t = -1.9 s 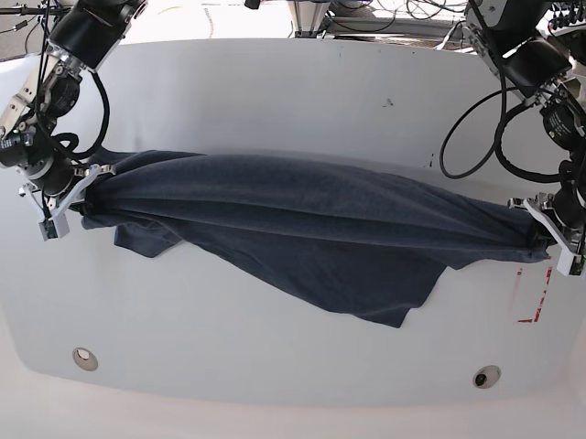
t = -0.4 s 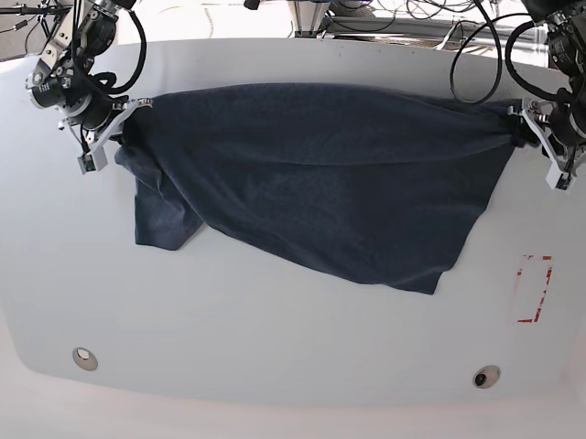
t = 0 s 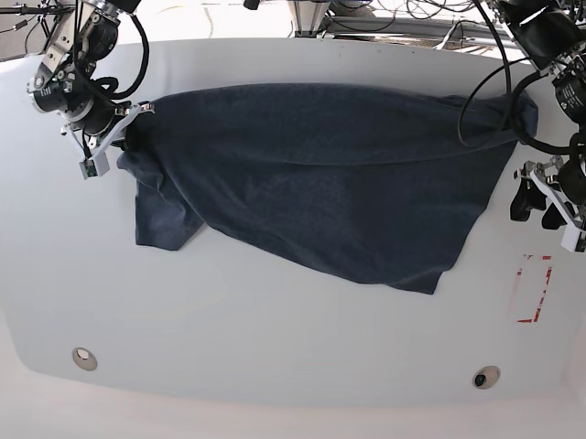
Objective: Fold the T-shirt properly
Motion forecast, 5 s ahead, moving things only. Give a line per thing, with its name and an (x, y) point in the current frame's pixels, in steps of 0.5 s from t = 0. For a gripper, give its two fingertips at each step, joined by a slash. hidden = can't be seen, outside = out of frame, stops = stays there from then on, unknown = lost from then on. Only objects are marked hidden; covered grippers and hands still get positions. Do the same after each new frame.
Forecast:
dark blue T-shirt: (319, 173) (319, 173) (320, 173) (320, 173) (320, 173) (320, 172) (333, 183) (346, 217) (287, 270) (163, 293) (138, 301)
robot's left gripper: (543, 237)/(516, 232) (522, 273)/(499, 277) (482, 270)/(462, 275) (462, 267)/(441, 270) (439, 266)/(418, 268) (405, 257)/(404, 257) (436, 282)/(434, 282) (488, 307)/(486, 306) (545, 400)/(542, 401) outside (538, 434)/(535, 434)
robot's right gripper: (136, 147)/(135, 147) (138, 151)/(136, 152) (136, 156)/(135, 157) (136, 158)/(135, 159) (136, 160)/(134, 160) (135, 162)/(134, 162) (130, 171)/(129, 172) (99, 227)/(97, 228) (60, 332)/(58, 332) (39, 430)/(38, 430) (50, 424)/(48, 424)

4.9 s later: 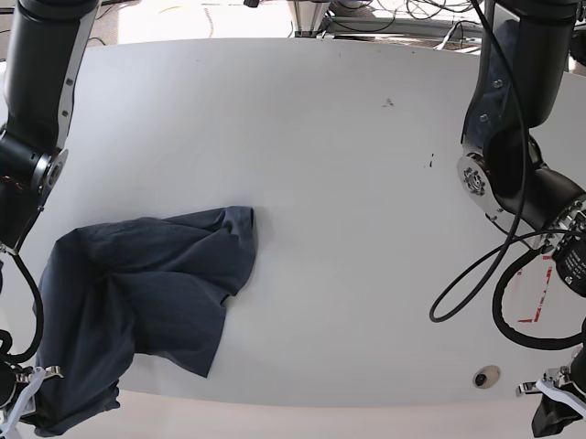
dark blue T-shirt: (136, 301) (142, 302) (168, 306) (273, 348) (305, 334) (308, 290) (283, 235) stops
robot's left gripper: outside (523, 410)/(520, 410) (572, 398)/(570, 399) (577, 379)/(574, 379) (575, 379)/(572, 379) (566, 364)/(564, 364) (531, 315)/(516, 315) (452, 264)/(426, 263) (423, 250)/(396, 247) (404, 238)/(379, 238) (398, 251)/(374, 252)
robot's right gripper: (50, 422)/(49, 422) (76, 426)/(74, 427) outside outside outside (139, 370)/(138, 371) (160, 292)/(159, 293) (169, 273)/(167, 274) (170, 264)/(169, 265) (178, 257)/(176, 257) (176, 254)/(174, 255)

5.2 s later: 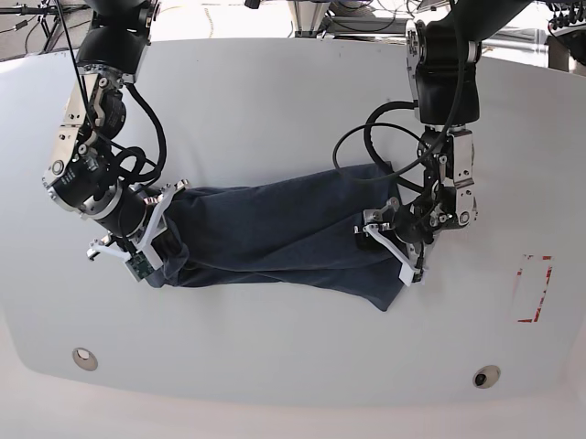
dark blue T-shirt: (285, 233) (285, 233) (285, 233) (285, 234) (293, 243) (330, 307) (313, 360) (338, 381) (343, 389) (317, 389) (332, 394)
robot's left gripper: (389, 252)/(365, 253) (369, 254)/(345, 254) (350, 253)/(349, 252) (356, 258)/(355, 258) (413, 286)/(412, 286) (487, 400)/(486, 401) outside outside outside outside outside
robot's right gripper: (175, 254)/(174, 255) (175, 254)/(174, 255) (176, 254)/(174, 255) (175, 254)/(174, 255) (143, 265)/(142, 266) (114, 338)/(113, 339) (72, 415)/(71, 415) outside outside outside outside

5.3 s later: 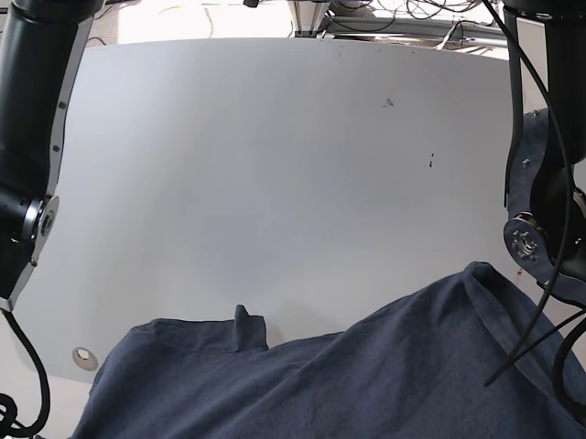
dark blue T-shirt: (348, 398) (339, 348) (312, 271) (313, 220) (321, 186) (321, 175) stops
robot's left gripper: outside outside (513, 312)/(512, 312) (521, 199)/(520, 199) (522, 149)/(522, 149) (520, 135)/(512, 135) (536, 141)/(509, 139) (547, 199)/(521, 199) (560, 227)/(535, 231) (559, 230)/(534, 236) (552, 230)/(531, 239)
robot's right gripper: outside (74, 387)/(73, 388) (118, 251)/(117, 251) (129, 172)/(128, 172) (152, 125)/(150, 126) (176, 104)/(147, 112) (158, 133)/(110, 140) (145, 213)/(102, 211) (151, 246)/(116, 234) (175, 247)/(142, 236) (191, 246)/(161, 236)

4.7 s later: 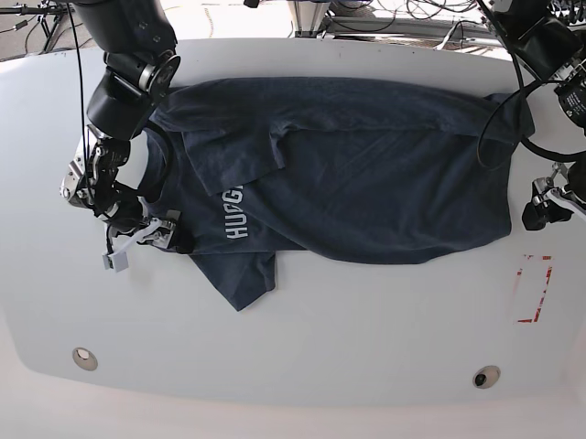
dark blue T-shirt: (320, 174) (320, 174) (320, 174) (320, 174) (318, 172) (316, 171) (315, 181) (318, 243) (320, 330) (316, 407) (315, 399)
robot's left gripper: (555, 228)/(532, 235) (558, 234)/(537, 244) (530, 248)/(509, 262) (518, 227)/(497, 243) (490, 239)/(467, 253) (470, 239)/(469, 240) (472, 261)/(471, 262) (489, 308)/(487, 308) (527, 420)/(525, 421) outside outside
robot's right gripper: (187, 248)/(153, 238) (183, 235)/(171, 231) (179, 230)/(177, 229) (179, 230)/(177, 229) (179, 230)/(177, 229) (165, 230)/(163, 230) (154, 227)/(151, 227) (124, 270)/(122, 271) (84, 368)/(82, 369) outside outside

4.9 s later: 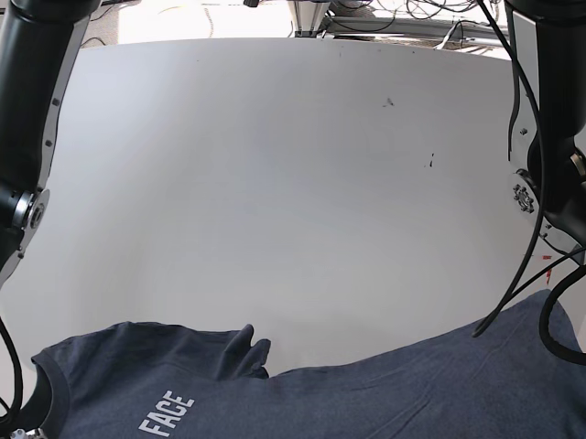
dark blue T-shirt: (316, 407) (311, 369) (304, 356) (303, 381) (312, 378) (311, 317) (305, 240) (303, 189) (306, 174) (314, 154) (318, 147)
robot's left gripper: outside outside outside outside outside (507, 360)/(505, 360) (489, 235)/(488, 235) (490, 193)/(489, 193) (486, 161)/(484, 161) (485, 130)/(483, 129) (504, 141)/(477, 131)
robot's right gripper: outside outside (55, 420)/(52, 421) outside outside (72, 317)/(69, 318) (119, 197)/(117, 198) (127, 163)/(124, 164) (135, 142)/(132, 143) (145, 119)/(134, 122) (176, 109)/(133, 120)

